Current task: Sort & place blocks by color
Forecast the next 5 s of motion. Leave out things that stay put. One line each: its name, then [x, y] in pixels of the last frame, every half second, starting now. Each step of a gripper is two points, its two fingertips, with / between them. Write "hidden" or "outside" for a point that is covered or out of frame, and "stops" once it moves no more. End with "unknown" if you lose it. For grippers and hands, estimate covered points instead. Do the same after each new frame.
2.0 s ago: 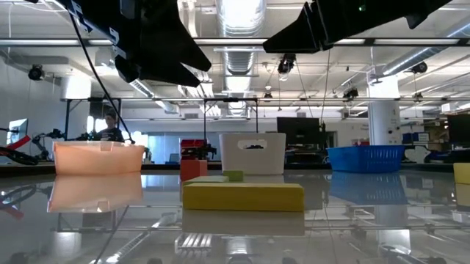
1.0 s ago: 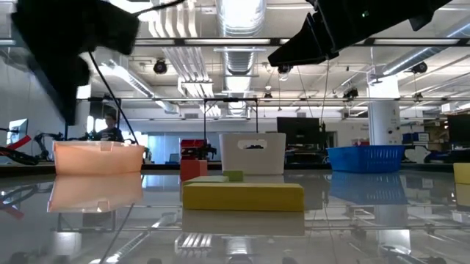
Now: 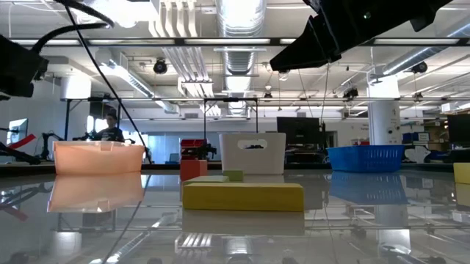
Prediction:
flat red block: hidden hidden hidden [51, 123] [173, 15] [234, 19] [274, 11] [278, 11] [281, 13] [294, 48] [331, 99]
robot's left gripper: outside outside outside [17, 137]/[2, 139] [174, 28]/[173, 22] [232, 34]/[236, 29] [270, 22]/[276, 15] [277, 21]/[283, 14] [273, 26]/[284, 13] [237, 55]/[248, 44] [207, 45]/[214, 31]
robot's right gripper: [270, 64]/[271, 68] [270, 64]/[271, 68] [270, 64]/[271, 68] [270, 63]/[271, 67] [270, 12]/[264, 25] outside/[263, 1] outside/[263, 2] outside outside [271, 48]/[270, 52] [323, 100]/[327, 98]

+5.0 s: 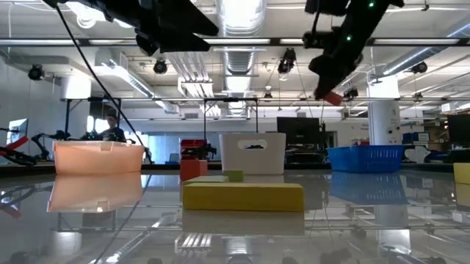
flat red block: [330, 97] [350, 128] [364, 149] hidden hidden hidden hidden hidden hidden hidden hidden
green block: [233, 176] [233, 176] [233, 176] [233, 176] [233, 176] [233, 176] [233, 176] [233, 176] [233, 176] [234, 176] [228, 140]
robot's left gripper: [207, 46]/[215, 32] [204, 45]/[211, 31] [204, 45]/[212, 31] [204, 51]/[212, 38] [205, 78]/[216, 69] [205, 73]/[216, 63] [230, 82]/[248, 71] [226, 145]/[248, 144] [225, 169]/[248, 171] [224, 176]/[245, 178] [236, 160]/[246, 159]
robot's right gripper: [319, 99]/[323, 96] [355, 137]/[361, 135] [358, 154]/[368, 150] [349, 142]/[361, 139] [325, 113]/[334, 114] [295, 84]/[299, 90] [295, 76]/[300, 77] [309, 51]/[313, 55] stops

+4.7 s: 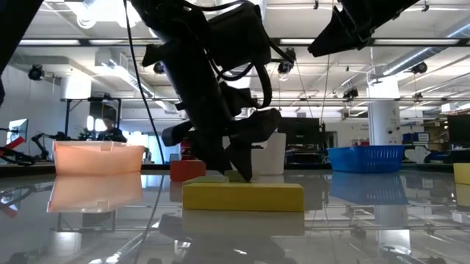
green block: [235, 177] [223, 108] [160, 100] hidden hidden hidden hidden hidden hidden hidden hidden
robot's left gripper: [231, 177]/[244, 178] [229, 111]/[238, 108] [154, 93]/[161, 94] [98, 131]/[106, 134] [94, 132]/[106, 138] [113, 124]/[124, 128] [168, 111]/[180, 107] [194, 123]/[209, 121] [184, 133]/[200, 131] [175, 154]/[200, 151] [177, 179]/[196, 178]
robot's right gripper: [310, 50]/[313, 54] [310, 50]/[314, 54] [310, 50]/[314, 55] [310, 50]/[314, 55] [310, 50]/[314, 55] [312, 56]/[316, 61] [315, 69]/[319, 76] [314, 64]/[317, 71] stops

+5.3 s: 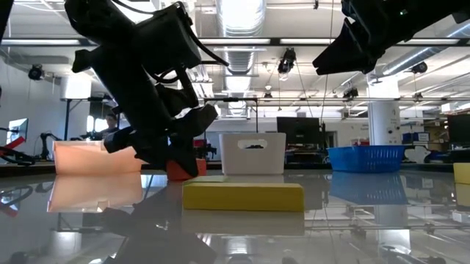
thick red block: [187, 169] [221, 131] [270, 45] [269, 38] [271, 32] [269, 26] [305, 76] [345, 118] [359, 136] [358, 144] hidden
robot's left gripper: [181, 178]/[192, 177] [220, 135]/[228, 132] [269, 54]/[272, 48] [269, 48]/[273, 42] [270, 41]/[275, 34] [272, 34]/[276, 28] [264, 48]/[276, 31] [257, 41]/[268, 21] [234, 13]/outside outside [223, 2]/outside
robot's right gripper: [314, 64]/[317, 71] [311, 55]/[310, 63] [306, 9]/[295, 24] [282, 12]/[271, 30] [279, 12]/[271, 26] [277, 16]/[273, 24] [286, 67]/[287, 69] [346, 115]/[353, 112] [355, 135]/[362, 132] [350, 141]/[358, 140] [351, 144]/[359, 143]

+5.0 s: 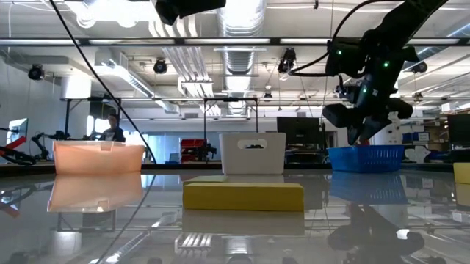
yellow block: hidden hidden hidden hidden hidden hidden hidden [130, 38] [172, 8] [193, 22] [212, 44]
robot's left gripper: [223, 2]/outside [216, 27]/[222, 3] [170, 83]/[176, 60] [129, 87]/[126, 53] outside outside outside [157, 15]/[153, 6] [180, 14]/[179, 7] [199, 32]/[203, 28] [202, 32]/[207, 27]
robot's right gripper: [351, 144]/[359, 143] [341, 134]/[347, 133] [315, 103]/[319, 103] [309, 91]/[312, 91] [296, 78]/[299, 78] [296, 78]/[299, 78] [240, 22]/[241, 23] [217, 12]/[216, 13] outside outside/[195, 9] outside/[191, 6]

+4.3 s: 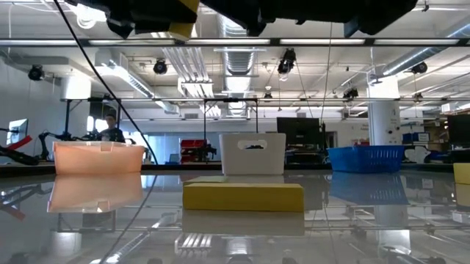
yellow block: [185, 14] [204, 35] [224, 56] [243, 78] [251, 112] [251, 133] [251, 144] hidden hidden hidden hidden
robot's left gripper: [189, 25]/[193, 20] [202, 32]/[207, 28] [201, 32]/[208, 27] [188, 36]/[194, 38] [166, 34]/[172, 34] [162, 39]/[169, 39] [162, 39]/[169, 37] [169, 52]/[176, 47] [171, 31]/[179, 26] stops
robot's right gripper: outside outside/[193, 9] [189, 9]/[192, 15] [228, 72]/[230, 72] [239, 101]/[243, 102] [231, 132]/[236, 133] [231, 130]/[241, 131] [266, 66]/[272, 78] [445, 90]/[449, 100] outside outside

